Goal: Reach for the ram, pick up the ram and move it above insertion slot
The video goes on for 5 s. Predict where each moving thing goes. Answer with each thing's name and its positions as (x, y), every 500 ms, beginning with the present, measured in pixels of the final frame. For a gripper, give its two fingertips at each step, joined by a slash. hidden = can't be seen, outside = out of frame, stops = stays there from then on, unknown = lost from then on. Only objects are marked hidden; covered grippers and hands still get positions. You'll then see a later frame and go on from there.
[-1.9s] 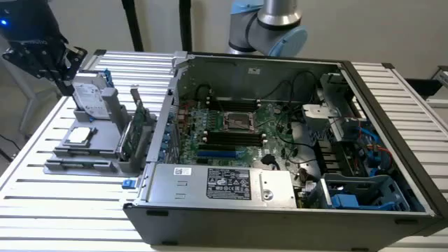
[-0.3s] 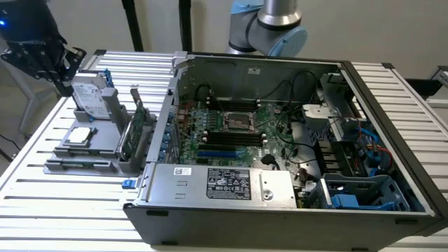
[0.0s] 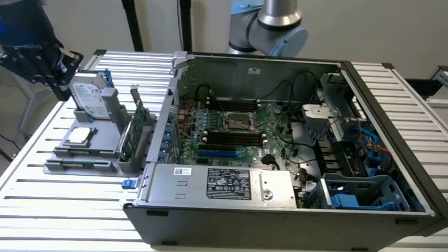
gripper: (68, 96)/(68, 96) (63, 104)/(63, 104) (60, 107)/(60, 107) stops

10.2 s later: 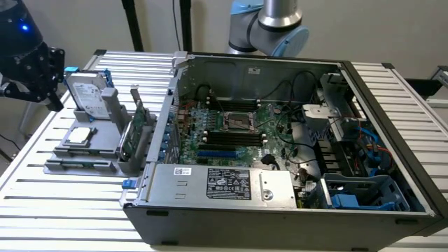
gripper: (58, 109)/(58, 110) (59, 110)/(59, 110) (60, 110)/(60, 110) (60, 110)/(60, 110) (61, 109)/(59, 113) (63, 106)/(55, 119) (65, 107)/(55, 125) (66, 112)/(56, 130) (67, 118)/(57, 136) (69, 122)/(58, 140) (70, 126)/(60, 144)

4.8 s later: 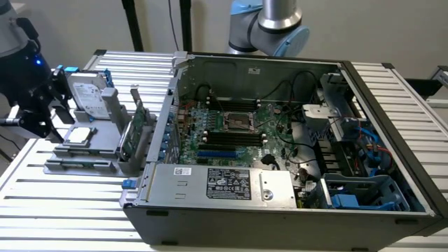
gripper: (70, 124)/(60, 142) (71, 127)/(62, 145) (73, 131)/(64, 149) (75, 133)/(66, 151) (77, 136)/(68, 154) (79, 139)/(70, 157) (80, 142)/(72, 160) (82, 145)/(73, 162) (83, 147)/(75, 165) (84, 150)/(76, 167) (85, 152)/(78, 170)

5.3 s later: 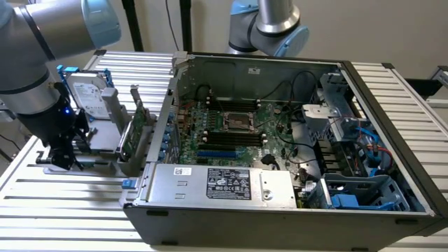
green RAM stick: (80, 165) (80, 165) (80, 165) (80, 165) (80, 165) (80, 165) (79, 164) (78, 162) (75, 158) (71, 152) (66, 146)
gripper: (86, 154)/(78, 171) (87, 156)/(79, 173) (87, 158)/(81, 174) (86, 162)/(82, 171) (85, 163)/(83, 170) (85, 164)/(83, 169) (84, 165)/(83, 167) (83, 164)/(82, 166) (80, 160)/(80, 162) (76, 154)/(76, 156) (73, 148)/(72, 149)

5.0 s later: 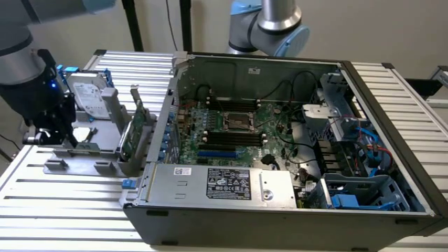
green RAM stick: (66, 146) (69, 139) (71, 132) (74, 123) (76, 114) (80, 106) (88, 97) (99, 92) (111, 90) (124, 88) (134, 87)
gripper: (73, 148)/(72, 149) (73, 140)/(72, 142) (76, 134)/(75, 135) (81, 126)/(81, 127) (87, 117)/(86, 119) (93, 108)/(92, 109) (100, 98)/(100, 100) (111, 93)/(110, 95) (123, 91)/(122, 93) (136, 89)/(135, 91) (149, 88)/(149, 90)

